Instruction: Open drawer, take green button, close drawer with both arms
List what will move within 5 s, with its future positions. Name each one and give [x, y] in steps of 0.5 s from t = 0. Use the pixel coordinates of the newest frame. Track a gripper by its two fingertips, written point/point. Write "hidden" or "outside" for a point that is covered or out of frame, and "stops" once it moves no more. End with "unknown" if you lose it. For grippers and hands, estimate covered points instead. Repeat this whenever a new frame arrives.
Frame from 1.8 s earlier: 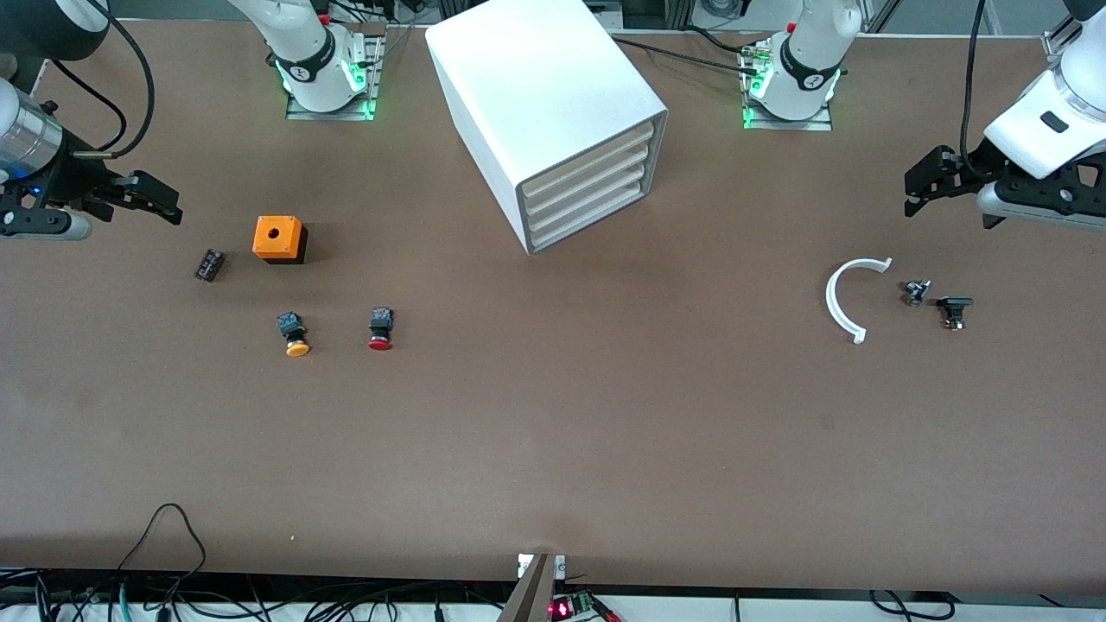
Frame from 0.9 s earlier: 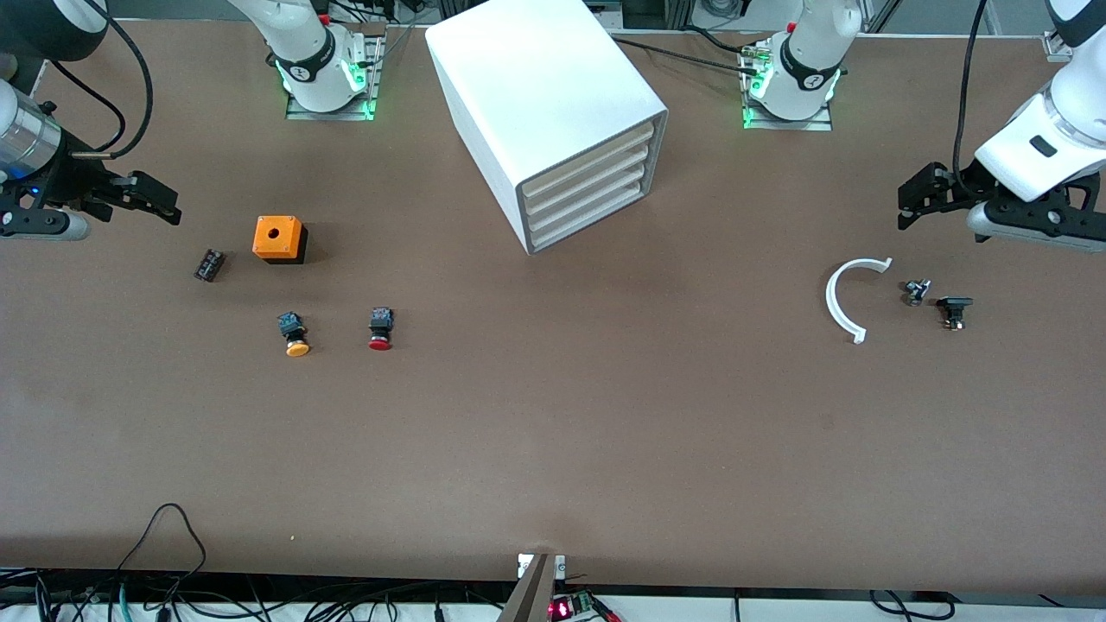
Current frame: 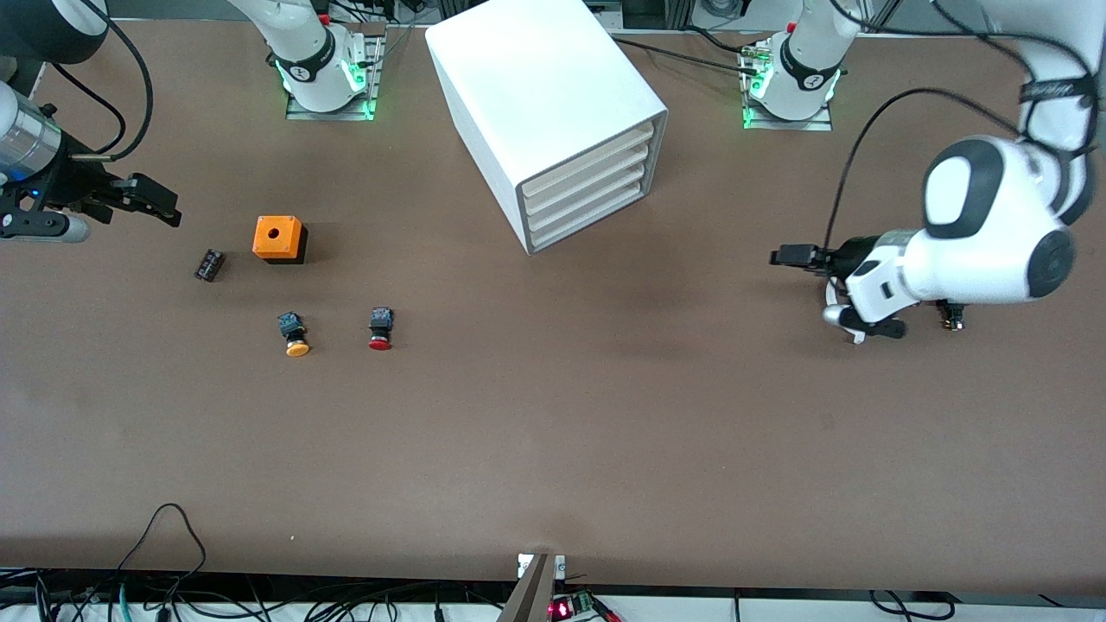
white drawer: [555, 159] [555, 159] [555, 159] [556, 160] [583, 193] [602, 220] [608, 230] stops
green button: hidden hidden hidden hidden [598, 232] [606, 245] [612, 256] stops
robot's left gripper: [774, 258]/[816, 269] [677, 235]/[699, 248] [623, 196]/[638, 212] [594, 182]/[608, 195] [608, 204]/[611, 207] [652, 259]/[656, 262] [681, 277]/[699, 293] [759, 296]/[791, 321] [895, 252]/[948, 287] [889, 229]/[961, 235] [918, 232]/[989, 232]
robot's right gripper: [112, 218]/[175, 221] [112, 218]/[175, 221] [117, 224]/[179, 227] [114, 227]/[176, 232] [118, 232]/[179, 236] [166, 257]/[228, 254] [282, 298]/[339, 283] [439, 290]/[487, 260] [536, 287]/[555, 239] [589, 263]/[590, 217] [592, 277]/[590, 232]

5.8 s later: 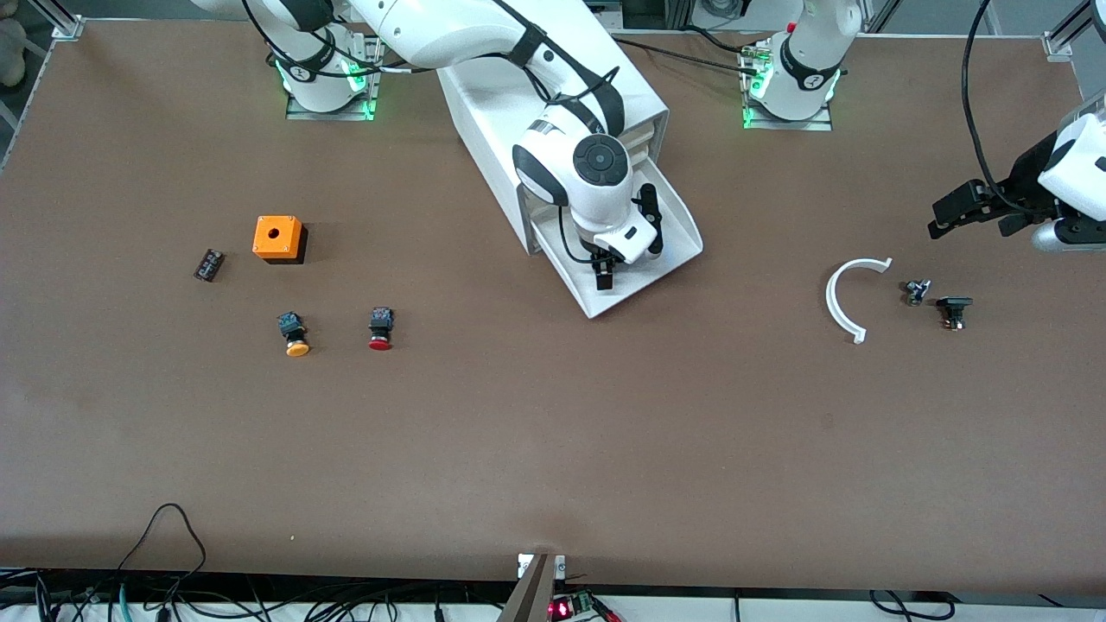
white drawer: [608, 230] [608, 230] [608, 230] [608, 230] [608, 230] [608, 230] [608, 230] [602, 221] [584, 197] [566, 173] [555, 159]
green button: [612, 256] [612, 256] [614, 256] [614, 263] [607, 276] hidden hidden [410, 325] stops
robot's left gripper: [933, 233]/[998, 231] [933, 233]/[998, 231] [931, 234]/[996, 231] [924, 243]/[988, 242] [865, 281]/[926, 282] [743, 333]/[790, 324] [679, 328]/[720, 316] [659, 308]/[700, 297] [628, 275]/[669, 269] [601, 235]/[643, 234] [592, 222]/[635, 223]
robot's right gripper: [602, 280]/[598, 237] [605, 271]/[602, 248] [604, 270]/[602, 255] [619, 265]/[620, 249] [543, 311]/[554, 296] [444, 325]/[462, 319] [413, 316]/[430, 315] [410, 312]/[432, 313] [390, 305]/[440, 308] [360, 296]/[416, 302] [307, 282]/[368, 292]

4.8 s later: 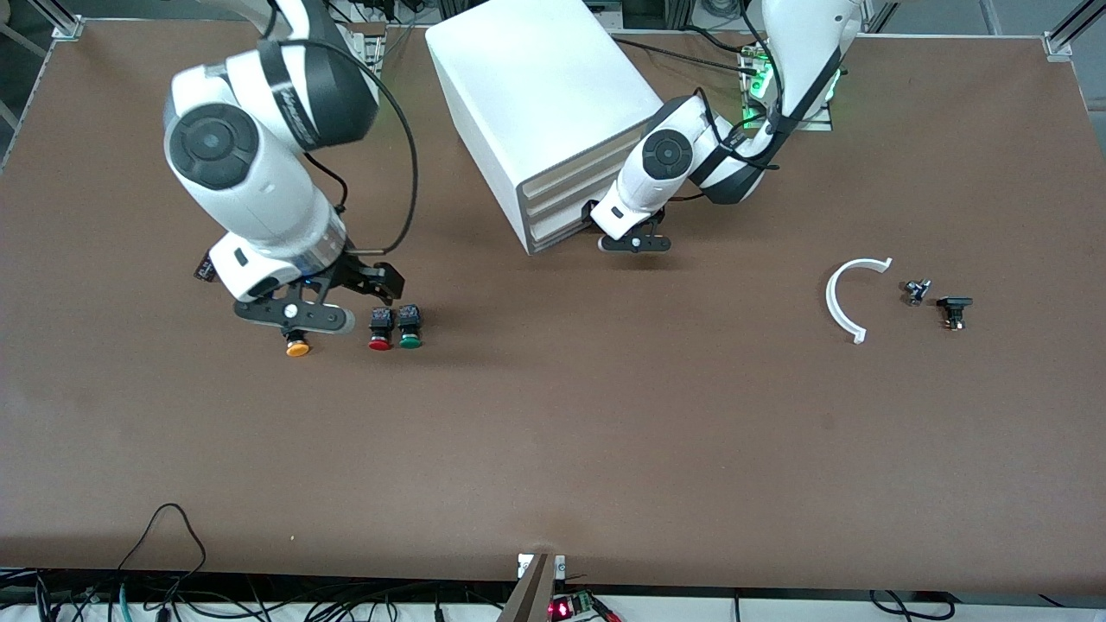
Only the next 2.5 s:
robot's left gripper: [593, 223]/[635, 223] [621, 255]/[665, 251] [763, 300]/[809, 283] [900, 231]/[965, 223] [925, 222]/[991, 219] [922, 221]/[988, 218]
robot's right gripper: [327, 291]/[387, 299] [238, 281]/[300, 293] [163, 270]/[228, 279] [123, 249]/[190, 248] [129, 218]/[193, 217] [122, 228]/[187, 227]

